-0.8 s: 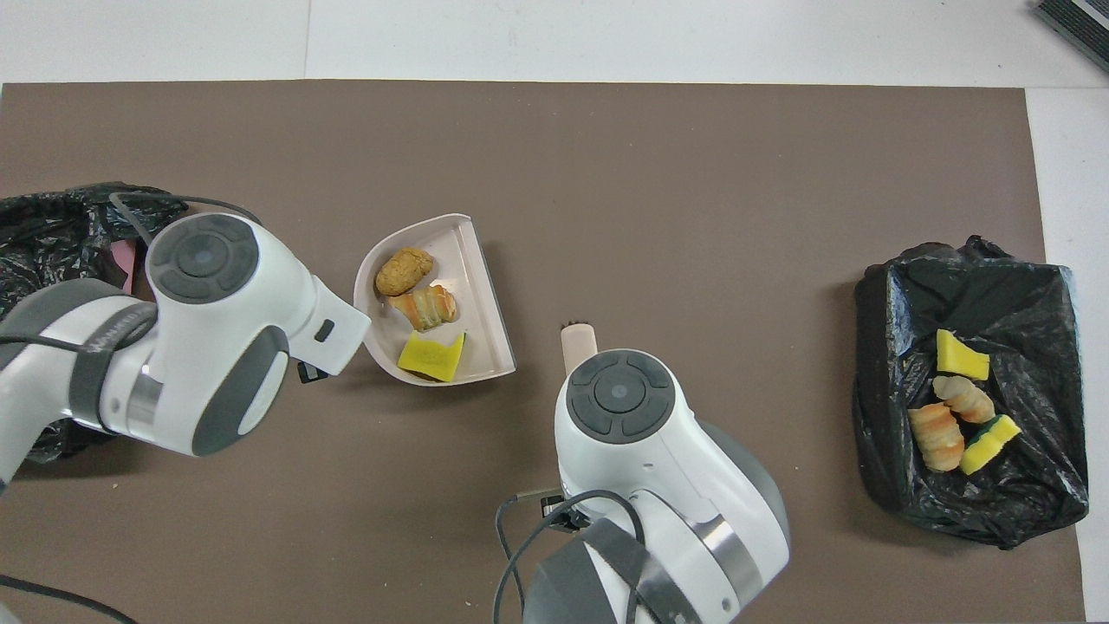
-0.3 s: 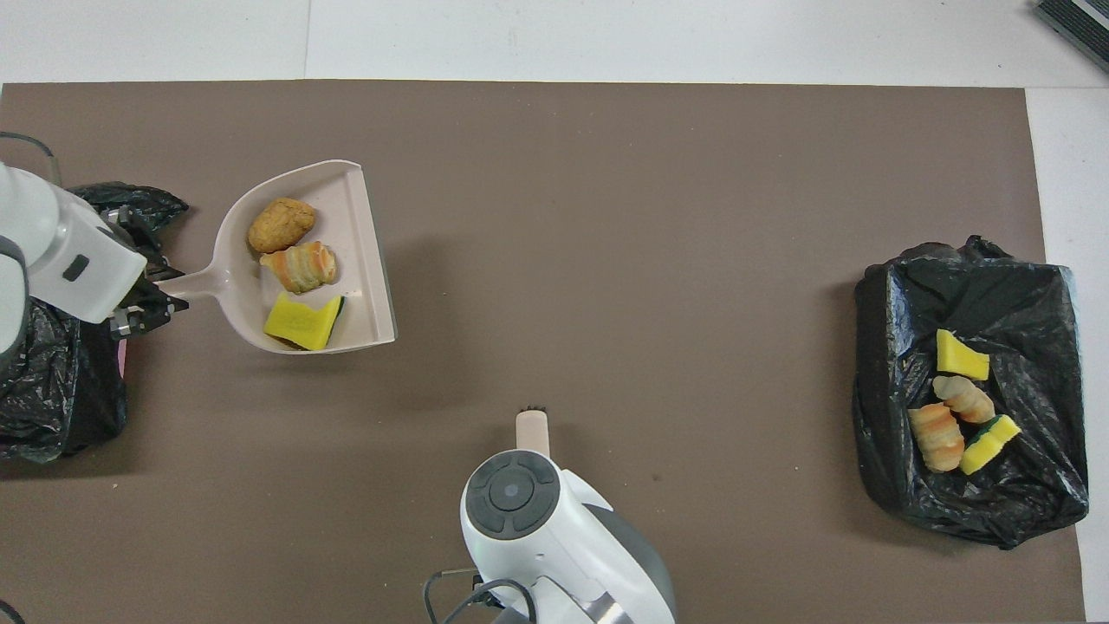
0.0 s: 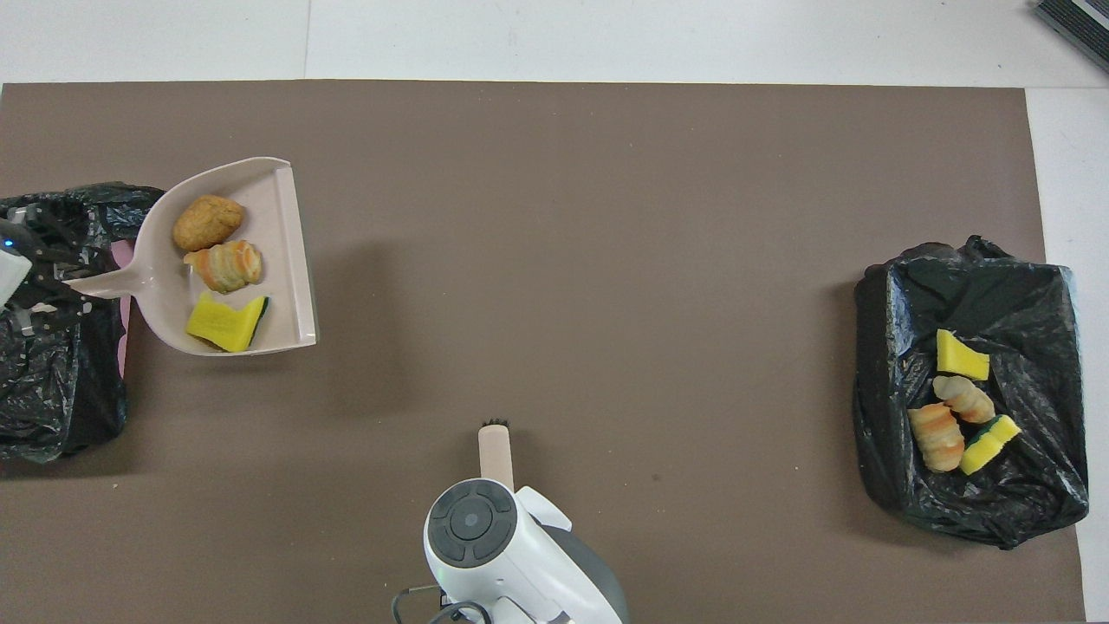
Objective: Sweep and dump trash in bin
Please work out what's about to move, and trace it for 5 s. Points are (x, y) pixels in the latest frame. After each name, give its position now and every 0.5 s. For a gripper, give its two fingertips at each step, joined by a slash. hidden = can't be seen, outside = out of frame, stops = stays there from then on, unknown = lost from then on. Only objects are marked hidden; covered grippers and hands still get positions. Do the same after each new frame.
beige dustpan: (204, 260) (105, 274) (28, 295) hidden hidden hidden hidden hidden hidden hidden hidden
beige hand brush: (497, 522) (486, 531) (478, 536) stops
brown nugget: (206, 220) (114, 230) (28, 246) hidden (40, 260) (54, 263) stops
striped bread roll: (225, 265) (128, 277) (38, 295) hidden (14, 302) (7, 309) stops
yellow sponge piece: (227, 322) (126, 336) (33, 355) hidden hidden hidden hidden hidden hidden (24, 350) (15, 351)
robot's left gripper: (84, 298)/(82, 273) outside outside outside outside outside outside outside outside outside outside
robot's right gripper: (518, 609)/(497, 611) (500, 620)/(480, 622) (494, 622)/outside (513, 584)/(464, 584) (597, 514)/(529, 511) (779, 441)/(698, 450) (900, 363)/(809, 378) (920, 339)/(826, 346) (950, 327)/(851, 330) (973, 323)/(873, 321) (975, 322)/(875, 320)

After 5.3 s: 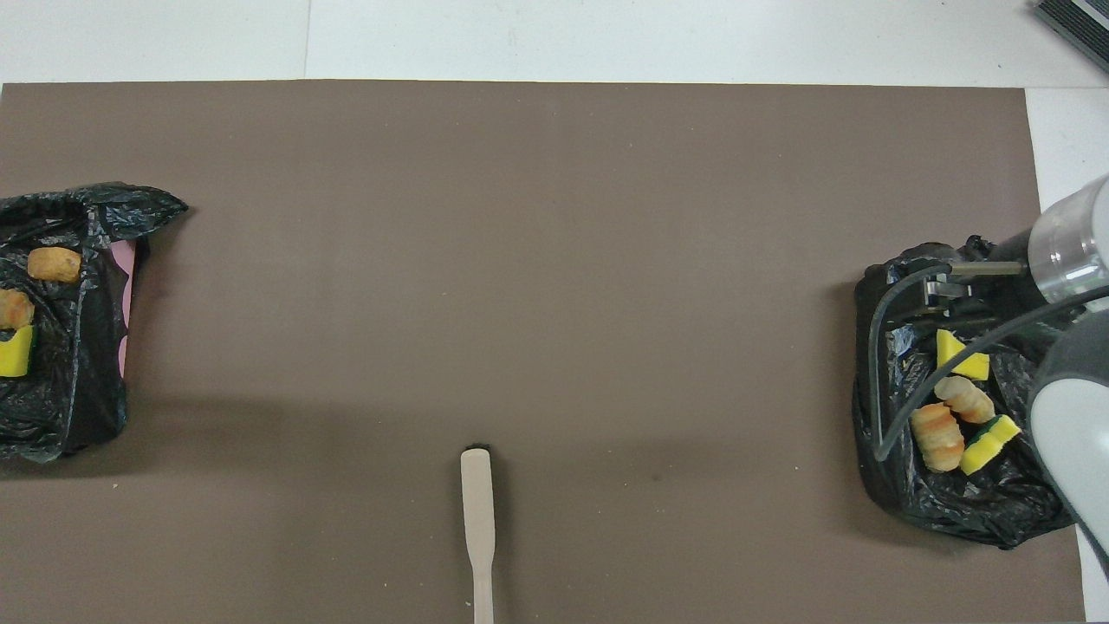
beige dustpan: hidden hidden (30, 291) (122, 274) (230, 274) (338, 274) (468, 280) (491, 277) stops
robot's left gripper: outside outside outside (61, 359)/(33, 349) (249, 354)/(221, 350) (406, 363)/(381, 361) (488, 353)/(466, 353) (508, 347)/(482, 348) (482, 300)/(416, 309) (390, 242)/(321, 253) (270, 225)/(194, 228)
robot's right gripper: (987, 322)/(887, 318) (1004, 323)/(904, 316) (1004, 323)/(905, 316) (1004, 323)/(905, 316) (1008, 323)/(909, 315) (1008, 323)/(909, 315) (1018, 323)/(919, 314) (1022, 324)/(923, 314) stops

